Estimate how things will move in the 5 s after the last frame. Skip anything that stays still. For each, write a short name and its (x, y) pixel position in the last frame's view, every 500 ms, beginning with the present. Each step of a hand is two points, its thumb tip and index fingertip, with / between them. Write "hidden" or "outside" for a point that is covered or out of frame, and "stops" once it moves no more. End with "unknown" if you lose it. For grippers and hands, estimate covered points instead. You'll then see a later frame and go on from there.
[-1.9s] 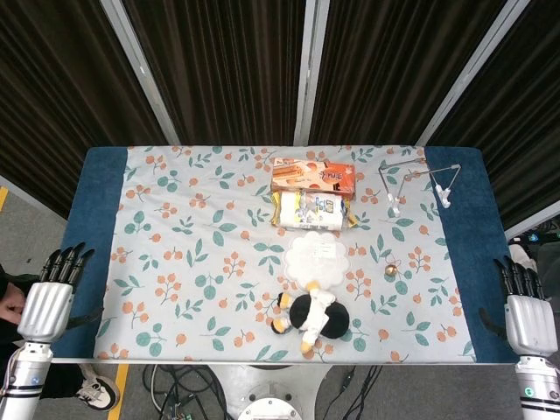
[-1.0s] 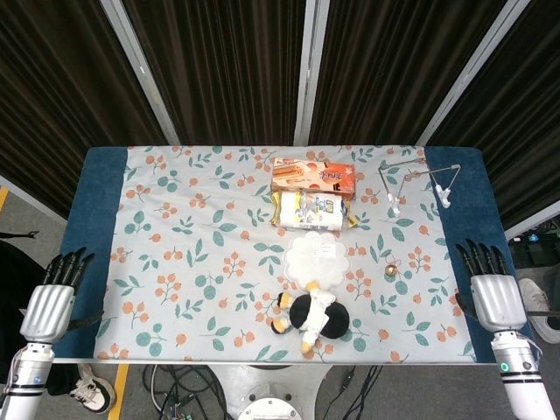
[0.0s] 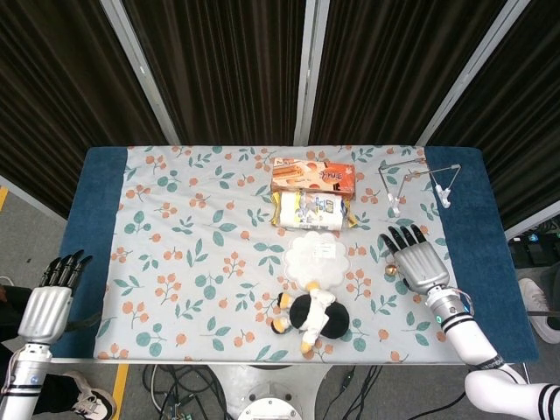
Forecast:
right robot hand: (403, 279)/(381, 234) (398, 277)/(383, 244) (395, 276)/(383, 246) (394, 274)/(384, 248) (393, 273)/(385, 249) (393, 272)/(385, 249) (392, 271)/(385, 249) (392, 271)/(386, 250) stops

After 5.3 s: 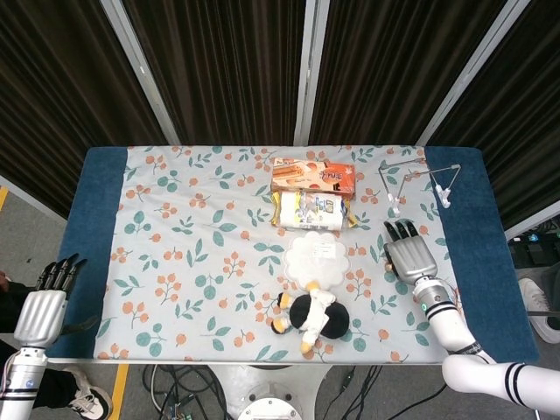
small golden bell: (390, 267) (387, 250) (386, 231) (403, 224) (404, 231) (402, 236) (412, 250) (423, 251) (417, 277) (409, 276) (407, 278)
right robot hand: (391, 266)/(387, 253) (392, 248)/(390, 242) (393, 232)/(392, 226) (410, 226)/(408, 220) (413, 232)/(410, 228) (411, 237)/(409, 232) (420, 250)/(417, 246) (431, 252)/(428, 248) (419, 277)/(417, 272) (412, 276)/(409, 271) (412, 278)/(407, 267)

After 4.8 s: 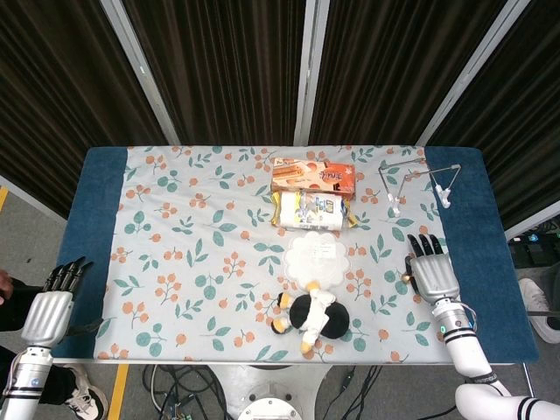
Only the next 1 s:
right robot hand: (411, 277)/(409, 272) (412, 280)/(405, 260) (431, 286)/(428, 231)

